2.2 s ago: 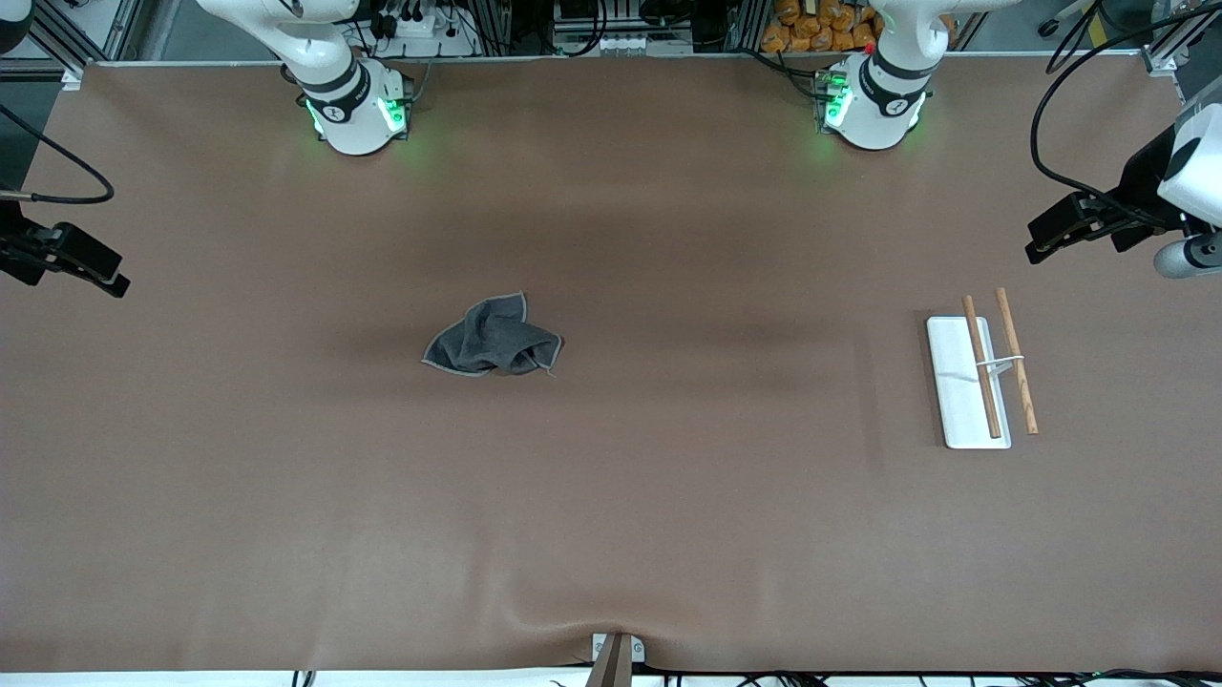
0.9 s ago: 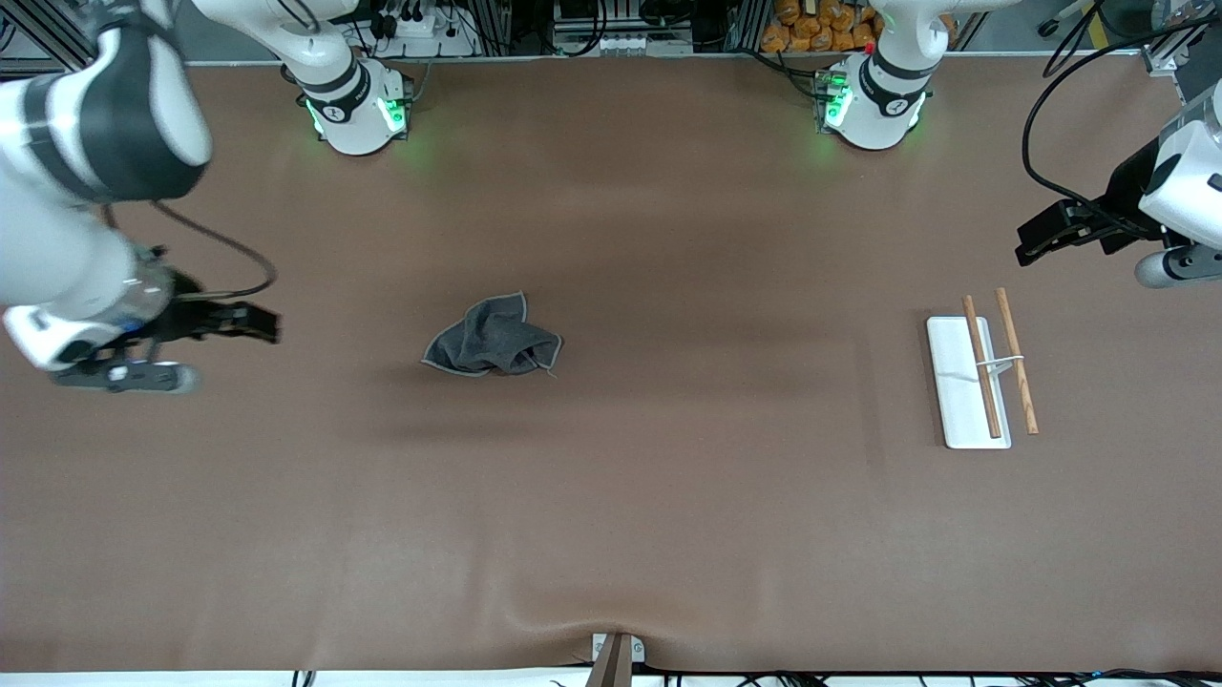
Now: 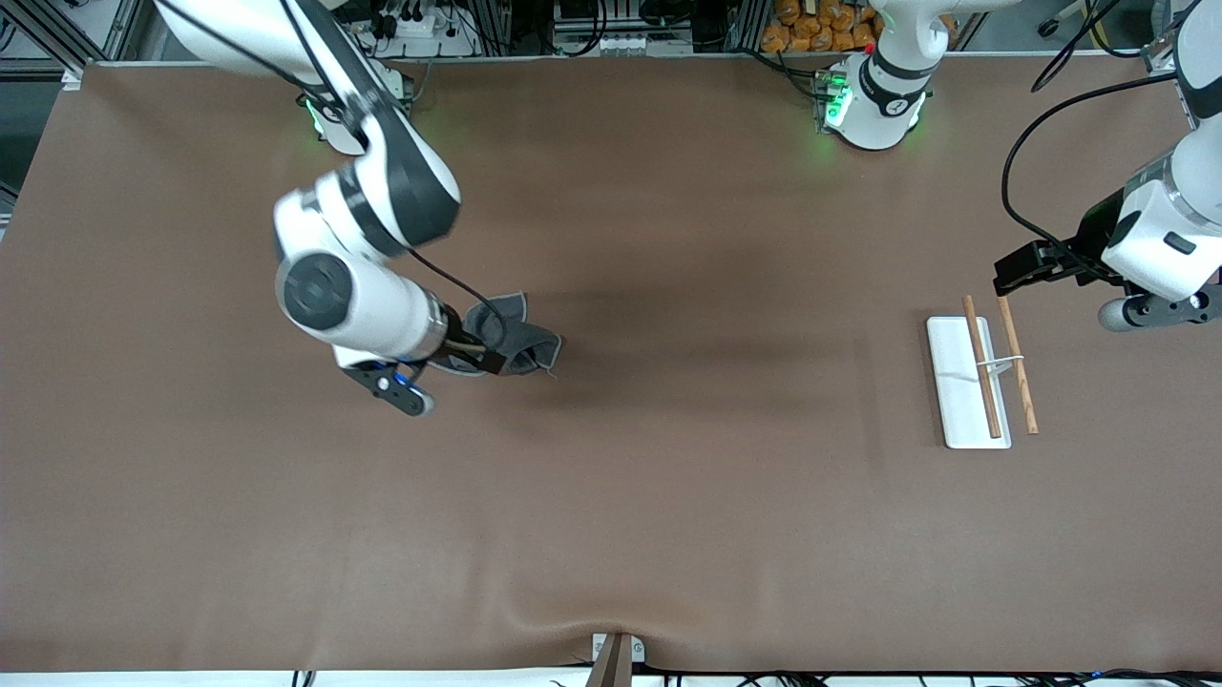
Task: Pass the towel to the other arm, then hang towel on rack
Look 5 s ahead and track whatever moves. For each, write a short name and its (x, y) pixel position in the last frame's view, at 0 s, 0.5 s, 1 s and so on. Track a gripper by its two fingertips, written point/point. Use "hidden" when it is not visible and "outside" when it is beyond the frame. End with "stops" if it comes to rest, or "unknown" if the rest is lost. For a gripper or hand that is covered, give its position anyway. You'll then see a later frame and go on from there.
grey and purple towel: (495, 340) (495, 340) (496, 341) (507, 357) (568, 375) (675, 369) (737, 353) (759, 338) stops
robot's left gripper: (1000, 289)/(1073, 279) (992, 295)/(1065, 286) (981, 306)/(1052, 297) (980, 307)/(1051, 298) (971, 305)/(1042, 297) (940, 303)/(1011, 294) (887, 355)/(941, 336) (865, 393)/(903, 361) (825, 405)/(849, 359) (796, 401)/(816, 348) (783, 388)/(805, 334)
robot's right gripper: (445, 330)/(494, 359) (467, 345)/(504, 379) (500, 339)/(524, 362) (504, 353)/(505, 354) (553, 341)/(554, 342) (662, 344)/(662, 346) (749, 315)/(749, 317) (761, 310)/(761, 311) (759, 313)/(759, 315) stops

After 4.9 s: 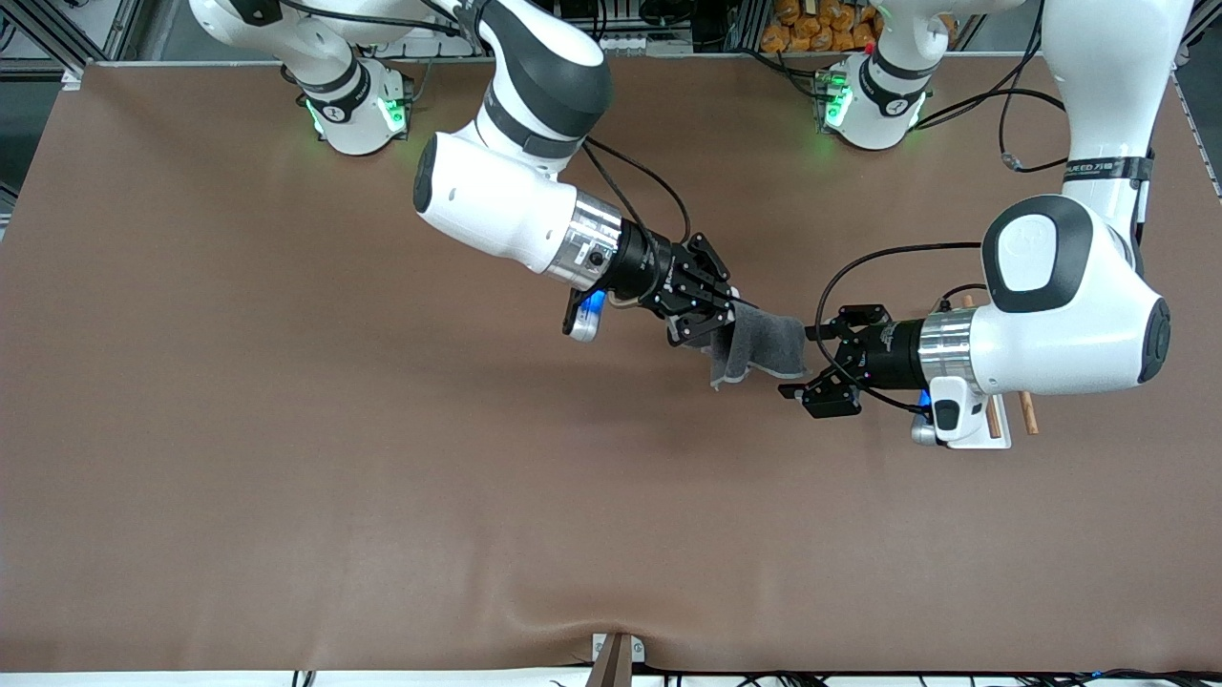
grey and purple towel: (754, 343) (753, 343) (751, 342) (750, 340) (749, 340) (757, 348) (834, 373) (932, 366) (900, 363) (920, 360) (969, 355)
robot's left gripper: (784, 389)/(805, 336) (784, 382)/(806, 328) (782, 375)/(799, 334) (782, 365)/(792, 343) (785, 354)/(786, 353) (796, 356)/(797, 355) (900, 356)/(900, 355) (947, 338)/(948, 338) (1000, 332)/(1001, 331) (1012, 329)/(1013, 329) (1018, 321)/(1019, 321)
robot's right gripper: (755, 317)/(755, 319) (755, 317)/(755, 319) (755, 317)/(755, 319) (755, 318)/(755, 319) (755, 318)/(754, 319) (754, 318)/(754, 320) (744, 307)/(742, 341) (683, 317)/(693, 376) (559, 345)/(592, 393) (399, 344)/(450, 376) (172, 353)/(241, 348)

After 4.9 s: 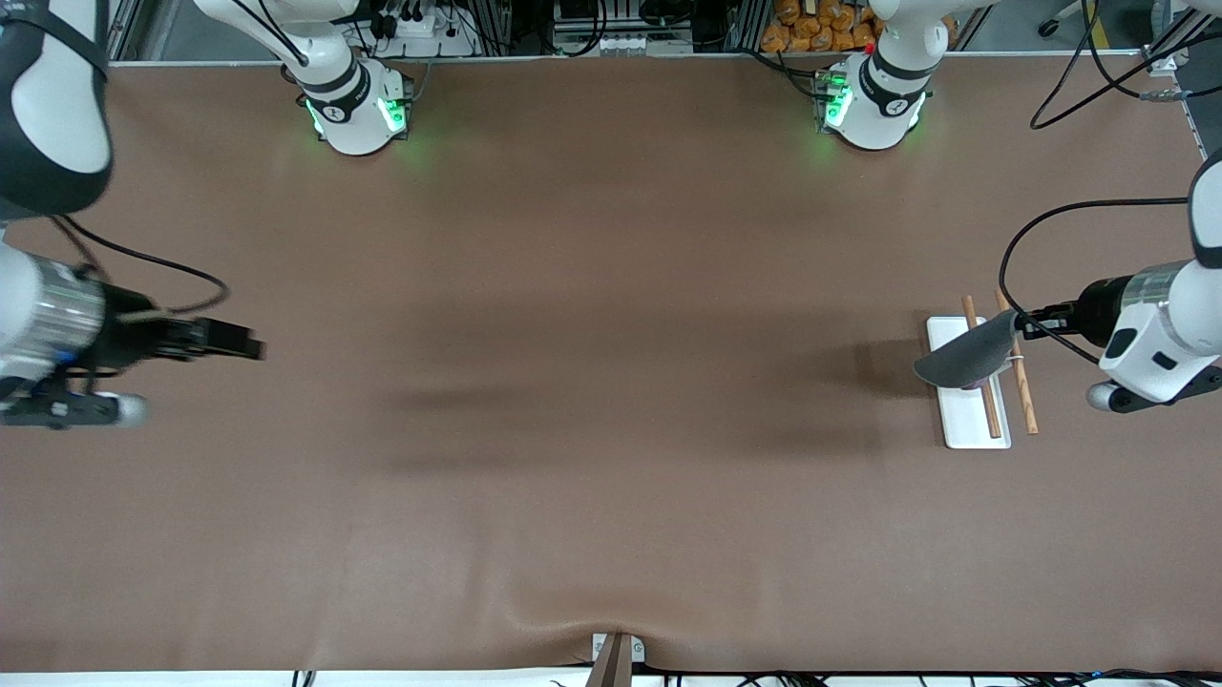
grey and purple towel: (970, 355) (959, 355) (974, 357) (989, 355) (999, 355) (1006, 356) (1007, 358) (986, 360) stops
robot's left gripper: (1018, 322)/(1019, 321) (1028, 324)/(1029, 324) (1057, 335)/(1058, 334) (1089, 334)/(1091, 333) (1113, 336)/(1114, 336) (1129, 336)/(1131, 336) (1129, 342)/(1131, 342) (1118, 343)/(1155, 348) (1110, 358)/(1168, 359) (1065, 322)/(1132, 323) (1019, 281)/(1093, 280)
robot's right gripper: (198, 352)/(263, 351) (83, 289)/(168, 280) (118, 284)/(198, 277) (85, 284)/(171, 277) (86, 284)/(172, 277) (74, 282)/(163, 274) (63, 276)/(153, 270) (57, 271)/(147, 266) stops

